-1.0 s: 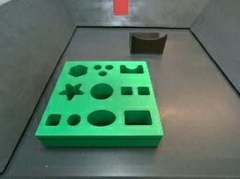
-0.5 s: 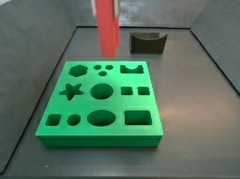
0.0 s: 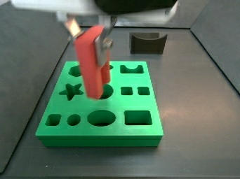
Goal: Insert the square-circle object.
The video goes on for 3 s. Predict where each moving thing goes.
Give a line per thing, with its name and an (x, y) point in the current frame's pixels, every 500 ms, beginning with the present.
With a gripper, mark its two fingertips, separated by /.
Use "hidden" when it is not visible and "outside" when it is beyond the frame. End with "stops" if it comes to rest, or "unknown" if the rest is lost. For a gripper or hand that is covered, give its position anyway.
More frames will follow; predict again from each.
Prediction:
red square-circle peg: (93, 62) (76, 86) (68, 91) (60, 96) (53, 99) (53, 99) (57, 104)
robot gripper: (79, 60)/(102, 65) (62, 81)/(81, 92) (54, 84)/(68, 98) (47, 87)/(54, 104) (41, 90)/(43, 109) (42, 89)/(41, 108) (47, 96)/(47, 114)

